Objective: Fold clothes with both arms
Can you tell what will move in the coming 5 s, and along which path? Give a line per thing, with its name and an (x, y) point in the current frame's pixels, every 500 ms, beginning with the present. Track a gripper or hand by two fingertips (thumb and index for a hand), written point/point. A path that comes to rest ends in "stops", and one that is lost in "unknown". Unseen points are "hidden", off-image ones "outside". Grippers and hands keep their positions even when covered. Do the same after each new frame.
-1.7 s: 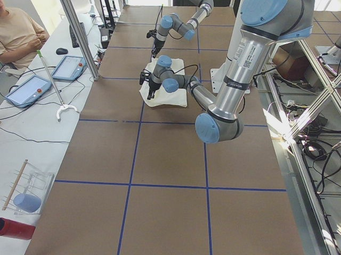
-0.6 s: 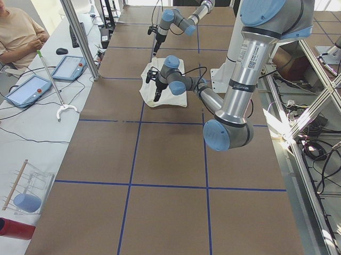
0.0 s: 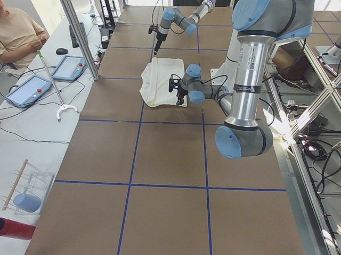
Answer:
cream cloth garment: (164, 83) (164, 83) (163, 83) (162, 84) (160, 86) (158, 87) (150, 90) (146, 92) stops
robot's left gripper: (175, 105)/(175, 95) (182, 106)/(182, 99) (184, 107)/(184, 101) (185, 105)/(185, 104) (180, 106)/(180, 105) (155, 114)/(155, 114) (120, 109)/(120, 109) (111, 104)/(111, 103) (114, 106)/(119, 97) (117, 105)/(123, 95) (117, 105)/(123, 95)
robot's right gripper: (155, 55)/(157, 49) (155, 55)/(157, 49) (155, 55)/(158, 49) (155, 55)/(158, 49) (155, 55)/(158, 49) (155, 55)/(158, 50) (155, 55)/(158, 50) (155, 56)/(158, 50) (154, 63)/(158, 58) (160, 73)/(164, 70) (163, 77)/(166, 74)

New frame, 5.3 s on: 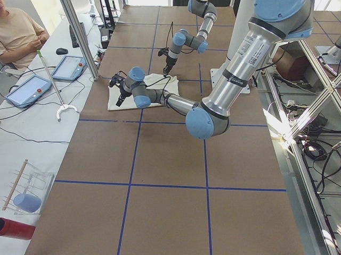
cream cloth garment: (144, 92) (148, 90) (153, 87) (157, 84) (162, 81) (167, 78) stops
human hand on the left: (39, 40)/(43, 44) (39, 40)/(43, 44) (39, 40)/(42, 44) (31, 32)/(34, 34) (23, 25)/(26, 25) (15, 17)/(18, 16) (10, 12)/(10, 9) (8, 11)/(7, 8) (7, 11)/(5, 8) (19, 20)/(20, 19) (40, 35)/(45, 38)
robot's right gripper: (164, 77)/(166, 76) (165, 76)/(165, 76) (169, 71)/(169, 71) (182, 65)/(182, 65) (187, 64)/(187, 64) (191, 66)/(190, 61) (197, 69)/(193, 62) (195, 69)/(193, 65) (194, 68)/(193, 67) stops

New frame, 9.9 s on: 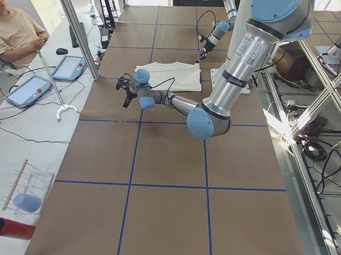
human hand on the left: (41, 39)/(45, 41) (41, 39)/(45, 41) (41, 39)/(45, 41) (41, 39)/(45, 41) (41, 38)/(45, 41) (37, 36)/(42, 38) (31, 31)/(34, 33) (24, 26)/(27, 28) outside outside outside
robot's right gripper: (196, 63)/(196, 63) (199, 62)/(199, 62) (199, 62)/(200, 60) (192, 63)/(192, 59) (193, 67)/(191, 60) (191, 66)/(189, 58) (188, 62)/(186, 54) (183, 57)/(181, 48) (178, 60)/(176, 52) (175, 67)/(174, 58) (175, 67)/(173, 58)

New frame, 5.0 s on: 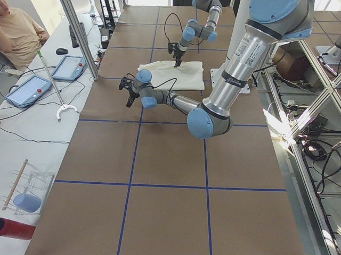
human hand on the left: outside (40, 34)/(45, 37) (40, 34)/(45, 37) (39, 35)/(44, 38) (39, 35)/(43, 38) (39, 37)/(43, 40) (31, 31)/(34, 33) (20, 23)/(22, 22) (9, 14)/(9, 11) (36, 29)/(41, 32) (37, 33)/(42, 36)
robot's left gripper: (128, 106)/(133, 96) (128, 106)/(133, 96) (128, 106)/(133, 96) (128, 106)/(133, 95) (128, 106)/(133, 95) (128, 106)/(133, 96) (128, 106)/(133, 95) (129, 105)/(134, 94) (141, 99)/(144, 88) (172, 94)/(172, 81) (191, 93)/(188, 82)
robot's right gripper: (175, 67)/(173, 58) (172, 62)/(170, 53) (170, 58)/(169, 49) (166, 60)/(165, 52) (163, 67)/(161, 58) (161, 66)/(159, 57) (158, 61)/(156, 52) (155, 58)/(153, 49) (163, 55)/(162, 48) (177, 55)/(179, 52) (180, 55)/(184, 54)

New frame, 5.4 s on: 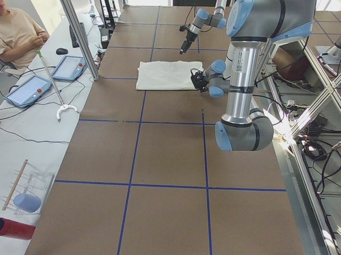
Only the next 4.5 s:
robot's left gripper: (197, 90)/(193, 84) (202, 91)/(199, 84) stops
robot's right gripper: (180, 55)/(183, 53) (180, 55)/(183, 53) (179, 55)/(183, 53) (179, 55)/(183, 53) (180, 54)/(183, 53) (180, 55)/(183, 53) (182, 58)/(186, 56) (185, 61)/(189, 59) (189, 64)/(193, 61) (190, 65)/(194, 62)

